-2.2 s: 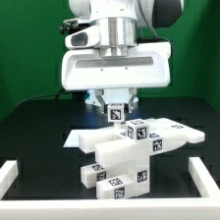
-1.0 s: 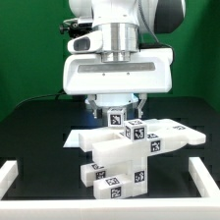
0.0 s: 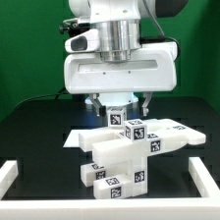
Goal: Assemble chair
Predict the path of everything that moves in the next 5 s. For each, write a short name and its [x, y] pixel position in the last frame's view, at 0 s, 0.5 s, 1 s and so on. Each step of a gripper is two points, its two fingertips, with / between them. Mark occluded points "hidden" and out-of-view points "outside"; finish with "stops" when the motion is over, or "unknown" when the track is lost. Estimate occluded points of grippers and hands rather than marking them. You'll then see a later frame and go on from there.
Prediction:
white cube-shaped chair nut: [116, 118] [117, 117] [119, 117] [119, 117] [119, 118] [120, 118] [120, 118] [118, 118] [117, 118] [120, 119] [120, 120]
gripper: [105, 116]/[139, 115] [109, 118]/[132, 117] [113, 118]/[128, 117] [114, 117]/[126, 119] [112, 118]/[125, 120] [106, 118]/[139, 118] [101, 122]/[134, 116] [110, 120]/[125, 118] [112, 119]/[125, 119] [119, 118]/[127, 121] [109, 118]/[135, 120]

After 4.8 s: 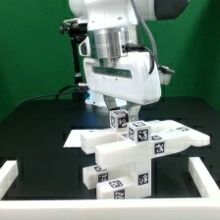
white cube-shaped chair nut: [120, 120] [120, 120] [119, 120] [116, 120] [115, 120] [115, 121] [116, 122] [116, 122] [113, 122] [112, 122] [119, 122]
gripper: [116, 118]/[130, 122] [110, 120]/[143, 119] [99, 123]/[133, 117] [108, 121]/[124, 120] [111, 120]/[124, 121] [112, 120]/[119, 123] [100, 121]/[132, 120] [95, 124]/[131, 119] [104, 123]/[120, 122] [105, 122]/[120, 123] [111, 121]/[119, 124]

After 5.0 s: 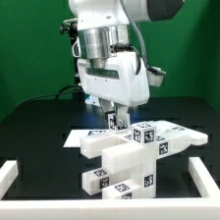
white cube-shaped chair nut: [119, 122] [118, 124] [118, 124] [118, 124] [116, 124] [118, 124] [121, 124] [122, 126] [122, 126] [121, 126] [120, 126]
white toy chair assembly: [138, 157] [137, 158] [137, 158] [137, 158] [137, 158] [138, 160] [137, 161] stops
gripper: [111, 121]/[119, 124] [107, 122]/[131, 125] [104, 124]/[139, 123] [101, 127]/[131, 124] [109, 126]/[124, 125] [113, 125]/[125, 127] [116, 125]/[121, 127] [108, 124]/[131, 128] [105, 126]/[139, 126] [108, 128]/[136, 124] [115, 126]/[130, 126]

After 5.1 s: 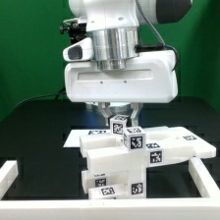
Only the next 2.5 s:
white toy chair assembly: [136, 163] [136, 163] [136, 164] [131, 164] stops
gripper: [115, 126]/[129, 126] [119, 126]/[129, 127] [122, 125]/[128, 128] [124, 124]/[124, 128] [126, 123]/[124, 130] [122, 108]/[122, 114]

